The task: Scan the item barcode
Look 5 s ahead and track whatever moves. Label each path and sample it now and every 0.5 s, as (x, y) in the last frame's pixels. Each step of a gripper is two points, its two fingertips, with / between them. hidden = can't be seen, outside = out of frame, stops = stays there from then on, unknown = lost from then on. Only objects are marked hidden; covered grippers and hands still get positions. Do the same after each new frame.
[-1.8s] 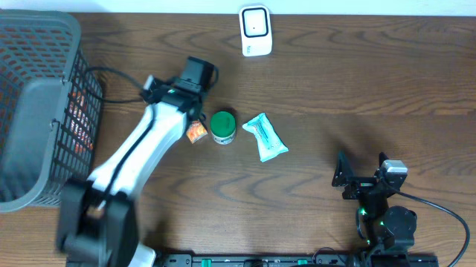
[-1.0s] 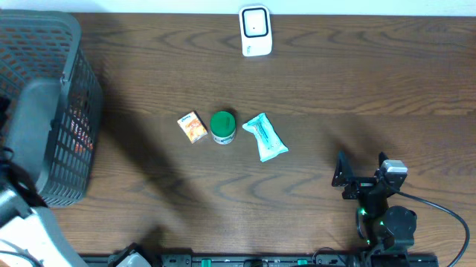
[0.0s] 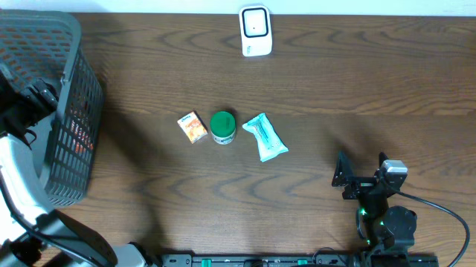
red Top candy bar: (79, 123) (74, 128) (70, 132) (65, 136) (56, 133) (46, 129) (49, 84) (237, 67) (322, 138) (312, 140) (306, 141)
robot's left gripper: (17, 108)/(52, 89) (34, 114)/(67, 98) (56, 128)/(87, 115) (36, 150)/(69, 132) (44, 146)/(73, 125) (61, 141)/(62, 140) outside (265, 83)/(266, 84) (314, 147)/(315, 148) (291, 131)/(308, 146) (305, 93)/(307, 94)

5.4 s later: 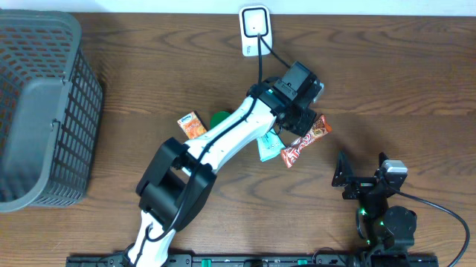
red Top candy bar: (306, 141) (306, 141) (301, 138) (299, 136) stops
robot's left gripper: (307, 125)/(308, 126) (314, 139)/(315, 140) (303, 145)/(304, 146) (305, 117)/(306, 118) (286, 134)/(287, 134) (281, 131)/(283, 131) (291, 120)/(292, 120) (303, 128)/(304, 128) (301, 141)/(302, 141) (298, 123)/(299, 123) (291, 134)/(292, 135)

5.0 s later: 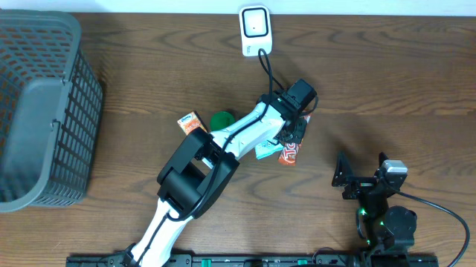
white jar with green lid: (222, 128) (222, 128) (222, 128) (222, 128) (222, 128) (222, 128) (222, 128) (222, 128) (225, 128) (216, 142) (218, 144)
robot's left gripper: (291, 134)/(292, 135) (289, 122)/(291, 122) (214, 60)/(257, 69) (67, 25)/outside outside/(37, 29) outside/(29, 35) outside/(23, 38) outside/(18, 41) stops
robot's right gripper: (341, 152)/(378, 153) (341, 152)/(378, 153) (341, 151)/(377, 152) (336, 158)/(371, 163) (308, 129)/(339, 133) (264, 153)/(296, 134) (258, 159)/(278, 135) (256, 150)/(269, 131) (267, 150)/(267, 150) (253, 154)/(265, 144) (239, 158)/(269, 138)

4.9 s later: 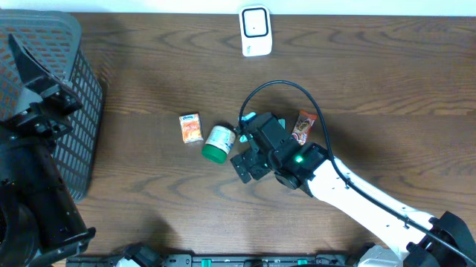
red Top candy bar: (298, 141) (298, 141) (298, 141) (305, 146) stops
light teal wipes packet: (263, 131) (263, 131) (263, 131) (263, 131) (255, 127) (262, 121) (293, 116) (309, 155) (319, 179) stops
robot's left gripper: outside/(18, 42) outside/(23, 43) outside/(33, 43) stops
robot's right gripper: (234, 162)/(264, 142) (261, 140)/(293, 129) (264, 125)/(287, 128) (268, 134)/(294, 143) (251, 130)/(272, 146) (258, 138)/(258, 138) (295, 123)/(295, 123) (322, 145)/(322, 145) (307, 151)/(329, 147) (322, 173)/(322, 173) (318, 203)/(318, 203)

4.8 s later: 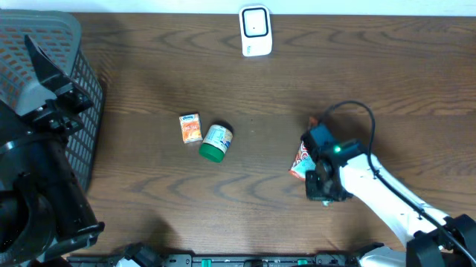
light teal wipes packet: (319, 179) (319, 179) (318, 180) (310, 181) (304, 182) (303, 183) (302, 184) (299, 188) (295, 195) (285, 190) (268, 177)
robot's right gripper: (323, 197)/(323, 197) (312, 184)/(312, 184) (325, 187)/(325, 187) (308, 186)/(308, 186) (317, 173)/(317, 173) (324, 196)/(324, 196) (321, 168)/(321, 168) (281, 170)/(281, 170) (304, 175)/(304, 175) (301, 193)/(301, 193) (272, 171)/(272, 171)

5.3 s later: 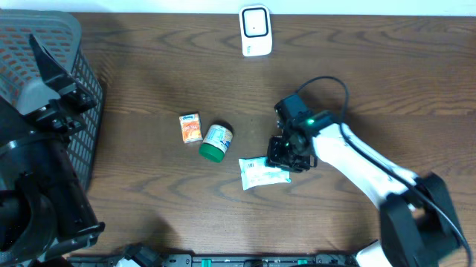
robot's left gripper: outside/(38, 42) outside/(53, 42) outside/(20, 58) outside/(4, 67) outside outside outside outside outside outside outside
robot's right gripper: (265, 163)/(281, 167) (263, 167)/(296, 176) (259, 168)/(280, 192) (256, 170)/(272, 199) (262, 170)/(278, 195) (269, 161)/(292, 172) (269, 160)/(294, 168) (277, 166)/(277, 166) (294, 168)/(294, 168) (294, 171)/(321, 177) (277, 168)/(302, 173)

